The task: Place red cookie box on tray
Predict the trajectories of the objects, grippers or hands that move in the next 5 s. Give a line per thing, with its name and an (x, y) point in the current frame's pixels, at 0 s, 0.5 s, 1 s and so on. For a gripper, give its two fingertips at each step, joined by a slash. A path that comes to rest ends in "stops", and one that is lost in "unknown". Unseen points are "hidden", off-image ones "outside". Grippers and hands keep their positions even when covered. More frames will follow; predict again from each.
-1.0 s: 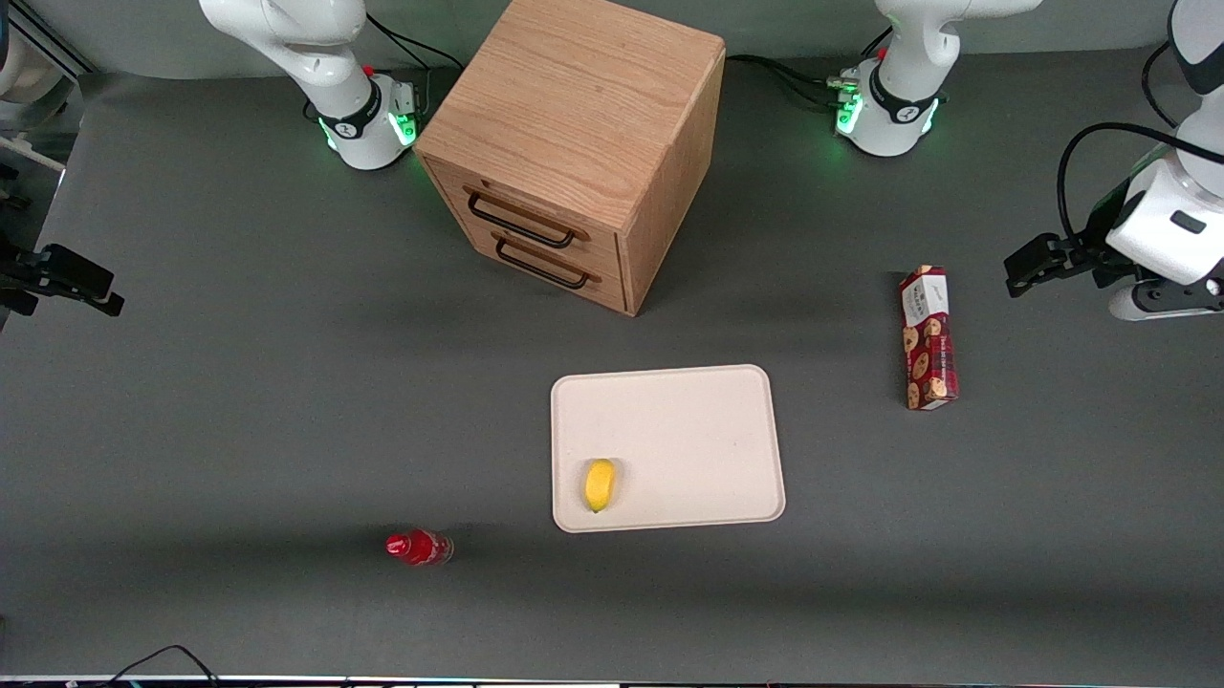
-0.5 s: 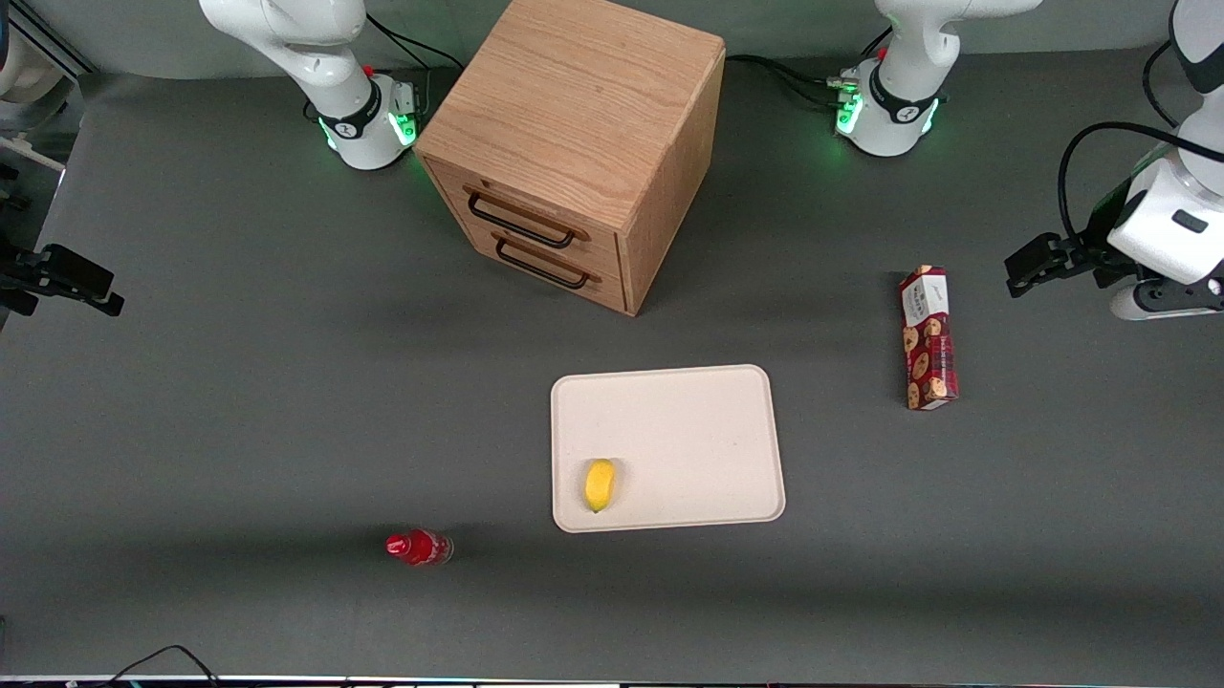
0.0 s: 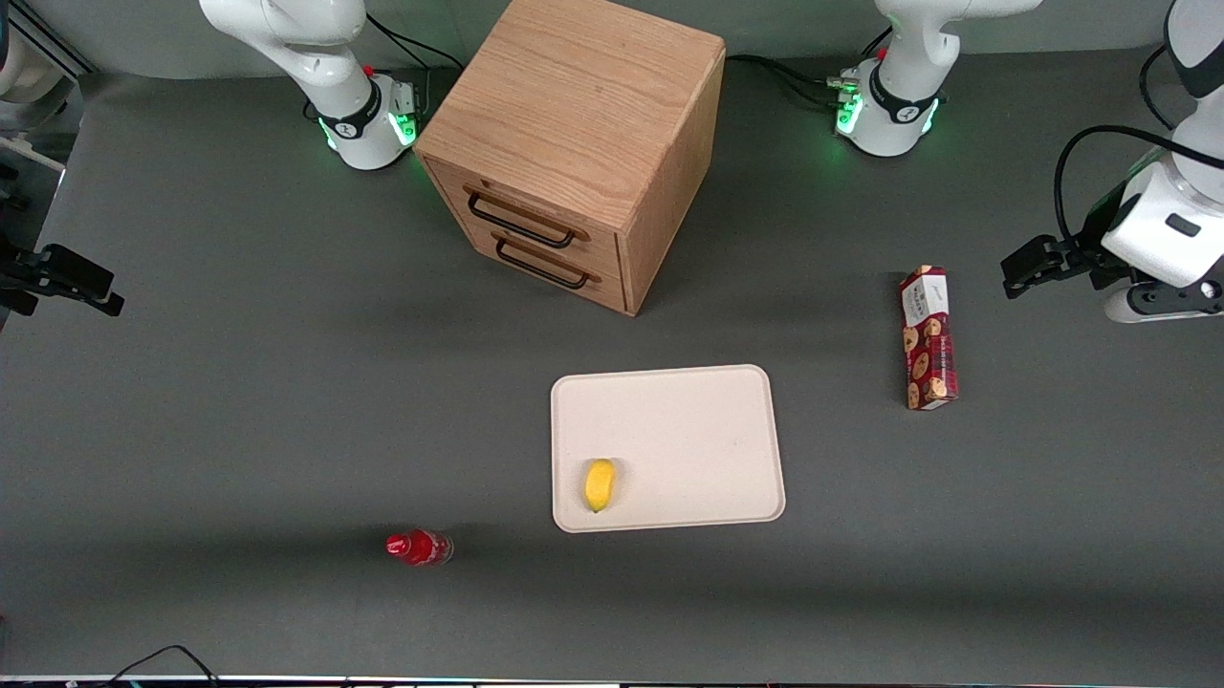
red cookie box: (928, 338) (928, 338) (928, 338) (928, 338) (928, 338) (928, 338) (927, 338) (929, 336) (971, 311) (1012, 286) (1017, 280)
gripper: (1010, 292)/(1090, 284) (1009, 293)/(1089, 285) (999, 298)/(1079, 290) (979, 323)/(1049, 319) (941, 336)/(1001, 335) (911, 325)/(964, 325) (899, 329)/(949, 329) (912, 331)/(931, 331) (922, 336)/(927, 336) (982, 302)/(988, 302) (1025, 258)/(1032, 258)

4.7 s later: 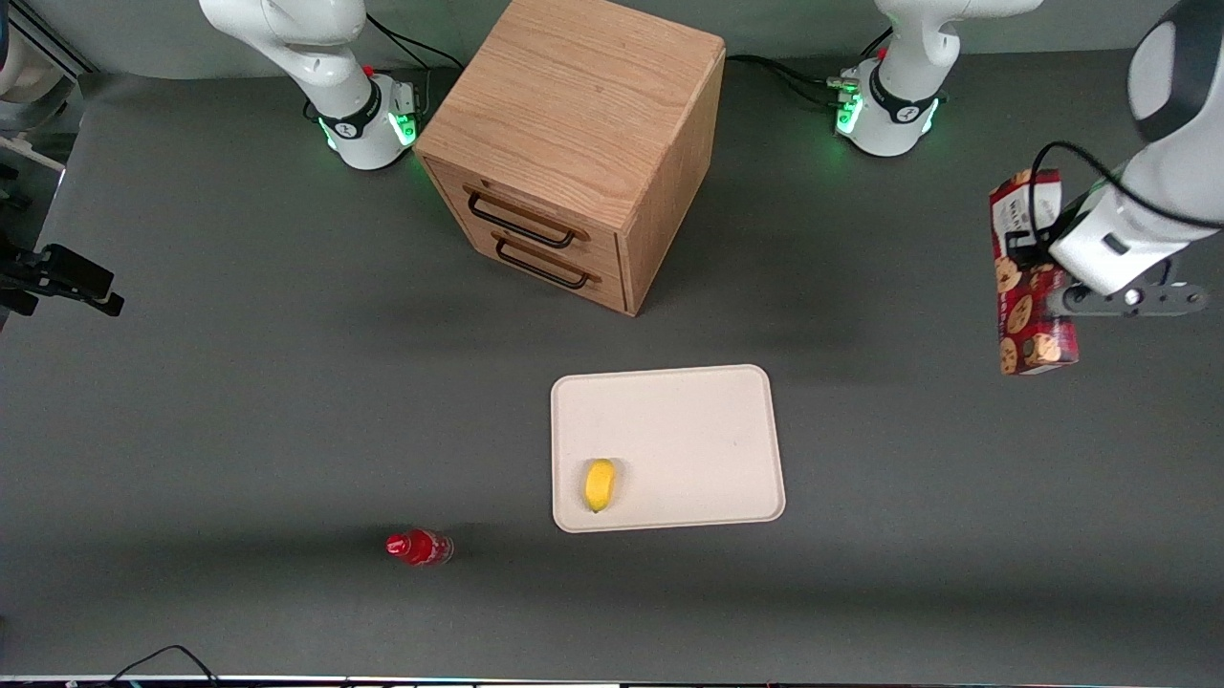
red cookie box: (1033, 273) (1002, 287) (833, 343) (793, 417) (761, 441) (751, 445) stops
gripper: (1020, 265)/(1027, 265) (990, 278)/(996, 279) (824, 334)/(831, 334) (786, 410)/(791, 409) (750, 432)/(755, 431) (743, 440)/(748, 439) (732, 442)/(759, 438) (719, 444)/(771, 437) (733, 409)/(793, 406) (924, 317)/(1000, 317) (1021, 270)/(1099, 268)

